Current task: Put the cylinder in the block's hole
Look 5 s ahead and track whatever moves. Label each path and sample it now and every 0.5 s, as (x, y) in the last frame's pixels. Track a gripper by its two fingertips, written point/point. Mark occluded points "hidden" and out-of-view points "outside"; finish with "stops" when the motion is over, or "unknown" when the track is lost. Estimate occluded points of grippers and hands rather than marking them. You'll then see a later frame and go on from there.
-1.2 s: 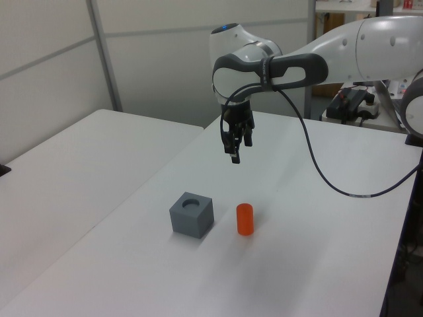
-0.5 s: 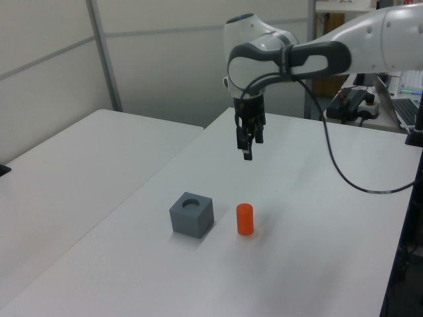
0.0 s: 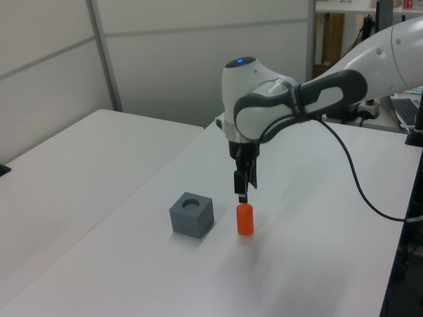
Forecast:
orange cylinder: (245, 219) (245, 219) (245, 219) (247, 216) (227, 191) (198, 178) (186, 187) (188, 193) (192, 196) stops
gripper: (250, 181)/(243, 200) (251, 196)/(247, 217) (247, 202)/(242, 222) (247, 207)/(246, 219) (225, 176)/(221, 186) (202, 164)/(197, 173) (188, 178)/(182, 187) (192, 182)/(186, 191) (196, 184)/(190, 193) (203, 181)/(195, 195) (234, 154)/(223, 170)

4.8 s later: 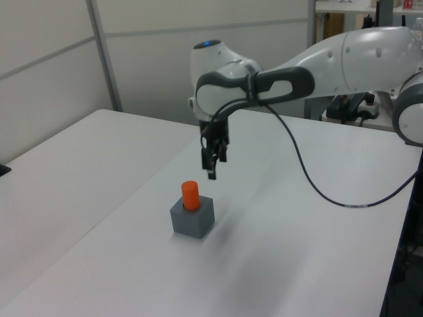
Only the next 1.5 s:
gripper: (221, 164)/(211, 180) (241, 152)/(231, 169) (242, 153)/(232, 169) (243, 149)/(233, 166)

